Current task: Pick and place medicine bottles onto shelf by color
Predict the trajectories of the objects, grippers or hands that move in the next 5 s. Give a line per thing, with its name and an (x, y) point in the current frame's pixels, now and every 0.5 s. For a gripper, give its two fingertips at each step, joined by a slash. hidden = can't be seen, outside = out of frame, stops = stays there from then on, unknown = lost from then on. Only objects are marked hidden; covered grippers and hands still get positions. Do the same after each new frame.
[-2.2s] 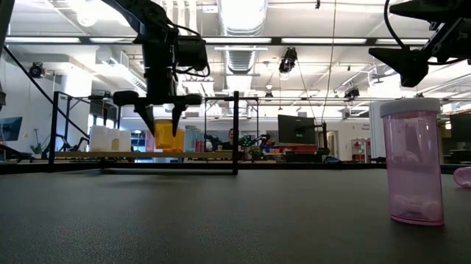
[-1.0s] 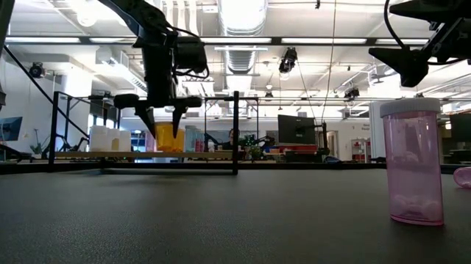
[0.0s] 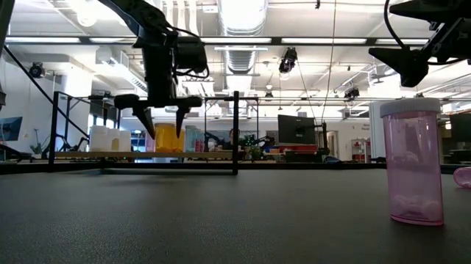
left gripper: (154, 140)/(178, 139) (157, 123)/(182, 119) (161, 95)/(185, 82) outside outside outside outside outside outside outside (249, 0)/(246, 0)
right gripper: (369, 51)/(389, 9) (369, 51)/(389, 9) (369, 51)/(389, 9) (369, 48)/(390, 6) (369, 44)/(392, 2) (372, 29)/(400, 0) (373, 30)/(403, 0) (373, 38)/(403, 0) (388, 46)/(419, 5) (420, 51)/(456, 30) (443, 81)/(470, 71)

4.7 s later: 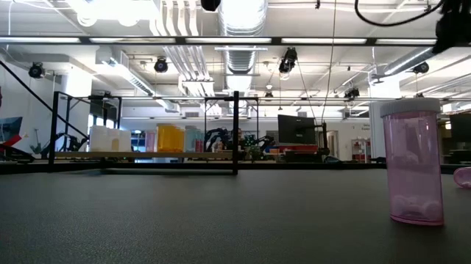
small pink medicine bottle: (467, 177) (467, 177) (467, 177) (467, 177) (467, 177) (467, 177) (467, 177) (467, 177) (467, 177) (463, 177) (452, 149)
left gripper: outside (249, 0)/(246, 0) (253, 21)/(249, 0) (252, 23)/(249, 0) (252, 22)/(249, 0) (252, 20)/(249, 0) (252, 20)/(249, 0) (253, 19)/(250, 0) (257, 7)/(253, 0) stops
right gripper: (433, 53)/(470, 40) (450, 100)/(470, 92) (458, 123)/(470, 121) (457, 155)/(470, 155) (458, 162)/(470, 164) (458, 181)/(470, 185) (456, 183)/(470, 188) (456, 183)/(470, 188) (455, 176)/(470, 180) (457, 180)/(470, 184) (453, 155)/(470, 159)

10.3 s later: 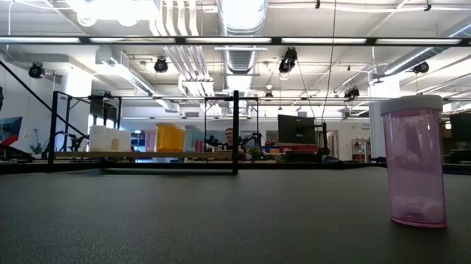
small pink medicine bottle: hidden (224, 31) (185, 67) (132, 100) (139, 125) (142, 134) (141, 136) (140, 140) stops
left gripper: outside (223, 34)/(230, 30) (181, 62)/(188, 57) (132, 97)/(138, 95) (138, 119)/(145, 119) (141, 128)/(148, 128) (139, 130)/(146, 130) stops

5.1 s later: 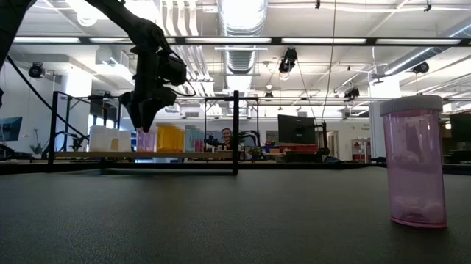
left gripper: (138, 133)/(146, 133) (160, 98)/(167, 92) (182, 62)/(187, 51) (218, 36)/(220, 23) (276, 24)/(271, 14) (335, 11)/(322, 5) (371, 3)/(354, 0) (374, 2)/(358, 0) (377, 0)/(361, 0) (384, 10)/(364, 2) (390, 20)/(367, 3)

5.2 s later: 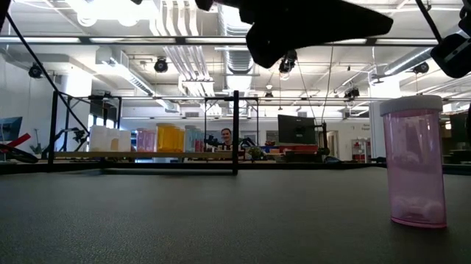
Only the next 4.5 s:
pink medicine bottle with white cap: (415, 161) (415, 161) (415, 161) (414, 161) (413, 153) (388, 122) (287, 118) (185, 114) (161, 112) (155, 98)
left gripper: (393, 24)/(368, 4) (418, 48)/(386, 46) (444, 72)/(405, 88) (448, 99)/(413, 104) (450, 114)/(418, 111) (418, 89)/(392, 86) (305, 95)/(289, 93) (193, 101)/(187, 99) (167, 104)/(163, 102) (162, 90)/(154, 88)

